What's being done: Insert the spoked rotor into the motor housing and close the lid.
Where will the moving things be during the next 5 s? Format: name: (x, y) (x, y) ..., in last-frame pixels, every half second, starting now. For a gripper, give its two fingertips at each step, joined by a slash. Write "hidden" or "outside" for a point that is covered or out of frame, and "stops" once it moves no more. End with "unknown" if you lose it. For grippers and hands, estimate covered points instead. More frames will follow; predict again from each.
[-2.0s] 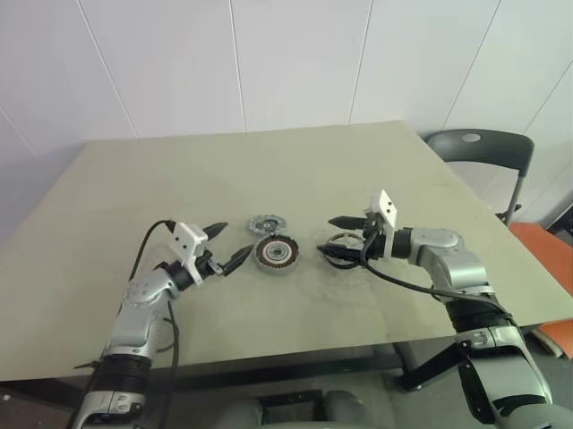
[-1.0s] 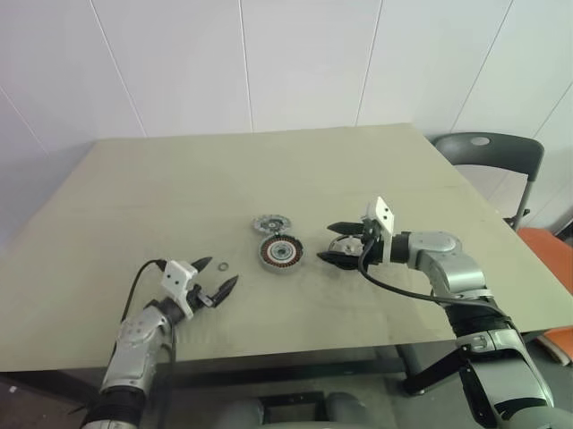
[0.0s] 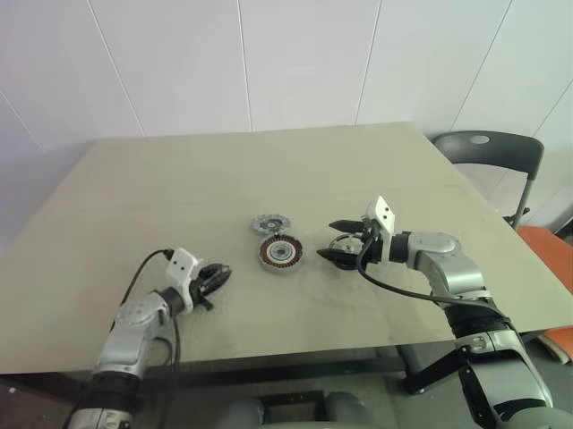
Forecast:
small metal ring: (226, 268) (231, 270) (231, 270) (231, 270) (232, 270) (251, 254) (277, 229) (282, 240) (285, 247) stops
left gripper: (221, 265)/(230, 271) (226, 266)/(227, 269) (221, 260)/(244, 278) (224, 262)/(241, 275) (228, 263)/(237, 271) (249, 249)/(255, 255) (275, 225)/(279, 232) (282, 235)/(286, 242) (285, 241)/(290, 249) stops

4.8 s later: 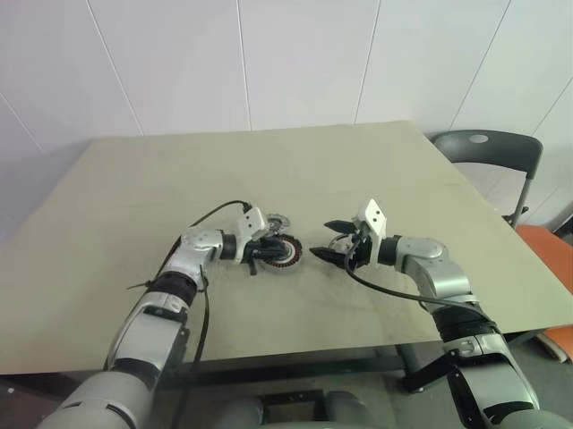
left gripper: (283, 243)/(286, 251) (282, 244)/(286, 252) (282, 244)/(285, 252) (281, 244)/(285, 252) (281, 244)/(285, 252) (280, 240)/(286, 256) (281, 223)/(290, 240) (285, 231)/(290, 236) (285, 239)/(287, 242) (283, 246)/(285, 250) (284, 230)/(286, 233)

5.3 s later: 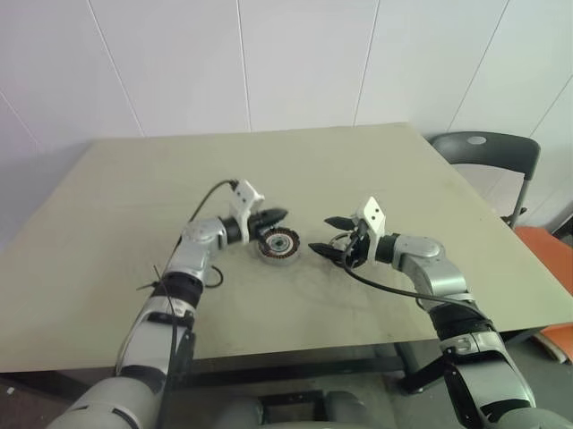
spoked rotor: (349, 251) (349, 251) (349, 251) (349, 251) (349, 251) (348, 250) (344, 246) (339, 241) (321, 226) (295, 231) (272, 233)
left gripper: (286, 210)/(287, 213) (278, 233)/(279, 237) (272, 220)/(274, 224) (256, 236)/(257, 238) (257, 236)/(259, 238) (256, 238)/(258, 240) (255, 238)/(256, 240) (253, 238)/(255, 240) (243, 238)/(244, 240) (234, 246)/(235, 249) (227, 253)/(228, 255)
right gripper: (324, 220)/(308, 245) (324, 221)/(309, 246) (349, 228)/(334, 248) (388, 242)/(376, 248) (362, 256)/(364, 261) (349, 256)/(362, 269) (347, 252)/(356, 262) (345, 249)/(351, 256) (330, 235)/(333, 240) (303, 237)/(306, 243) (281, 237)/(283, 245)

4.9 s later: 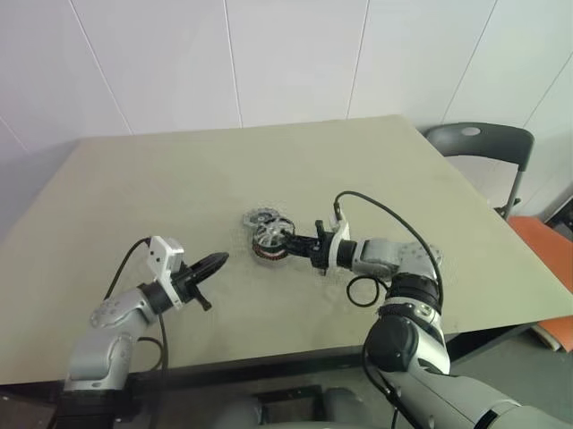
spoked rotor: (274, 234) (266, 228) (269, 230) (268, 237) (268, 240) stops
left gripper: (227, 253)/(228, 256) (227, 252)/(228, 255) (228, 251)/(230, 254) (230, 251)/(231, 254) (231, 251)/(233, 254) (233, 252)/(235, 255) (234, 252)/(236, 255) (234, 252)/(236, 255) (234, 252)/(236, 255) (237, 252)/(239, 255) (238, 242)/(240, 245)
right gripper: (282, 238)/(285, 246) (275, 235)/(278, 242) (278, 236)/(280, 243) (276, 244)/(278, 251) (275, 246)/(278, 253) (275, 247)/(278, 254) (277, 248)/(279, 254) (279, 248)/(282, 255) (271, 239)/(273, 257) (290, 223)/(291, 229) (277, 238)/(278, 240)

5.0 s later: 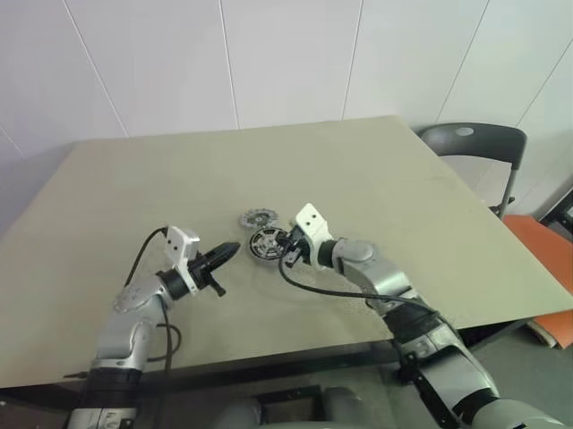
round motor housing: (269, 247) (265, 248) (268, 248) (267, 248) (266, 249) (267, 249) (270, 249) (268, 249) (269, 249) (277, 246) (298, 248)
gray motor lid: (259, 218) (255, 219) (259, 219) (258, 219) (257, 220) (258, 221) (261, 221) (259, 221) (261, 219) (276, 213) (297, 217)
spoked rotor: (269, 243) (265, 244) (268, 244) (267, 245) (266, 246) (267, 246) (270, 246) (268, 246) (269, 245) (277, 243) (298, 245)
left gripper: (238, 242)/(240, 245) (239, 240)/(241, 242) (242, 240)/(244, 243) (243, 240)/(245, 243) (237, 243)/(239, 246) (220, 250)/(222, 252) stops
right gripper: (277, 238)/(278, 240) (266, 238)/(268, 240) (255, 240)/(257, 242) (258, 234)/(260, 236) (262, 238)/(263, 242) (279, 236)/(280, 241) (285, 235)/(289, 253) (280, 233)/(294, 263) (278, 236)/(291, 266) (284, 236)/(291, 258) (296, 238)/(300, 256)

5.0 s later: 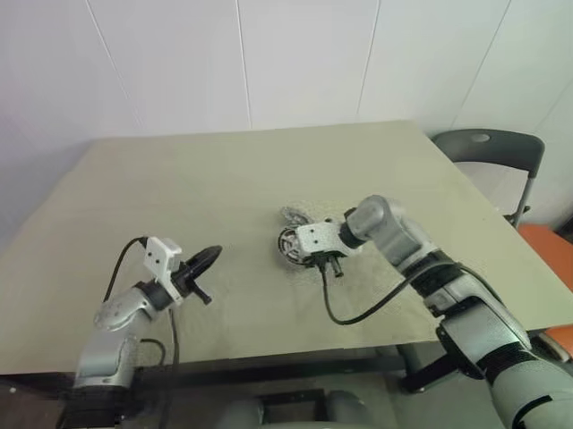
round motor housing: (298, 248) (310, 275) (266, 266) (259, 259) (258, 259) (259, 260) (261, 261) (259, 263) (254, 264) stops
gray motor lid: (297, 217) hidden hidden (304, 251) (304, 253) (304, 254) (304, 254) (303, 259) (300, 262) stops
spoked rotor: (298, 245) (309, 271) (265, 263) (258, 254) (257, 254) (259, 255) (261, 257) (259, 259) (254, 261) stops
left gripper: (220, 246)/(222, 248) (218, 250)/(220, 253) (217, 253)/(218, 256) (215, 257)/(217, 260) (215, 254)/(217, 256) (219, 248)/(221, 251) (223, 243)/(225, 246) (224, 242)/(226, 245) (236, 241)/(238, 244) (251, 257)/(252, 260) (256, 260)/(258, 263)
right gripper: (296, 238)/(300, 256) (310, 268)/(312, 288) (254, 258)/(251, 274) (244, 250)/(242, 263) (252, 247)/(251, 259) (280, 244)/(281, 255) (308, 241)/(310, 251) (318, 246)/(321, 253) (307, 240)/(310, 246) (317, 230)/(320, 236) (328, 249)/(331, 255)

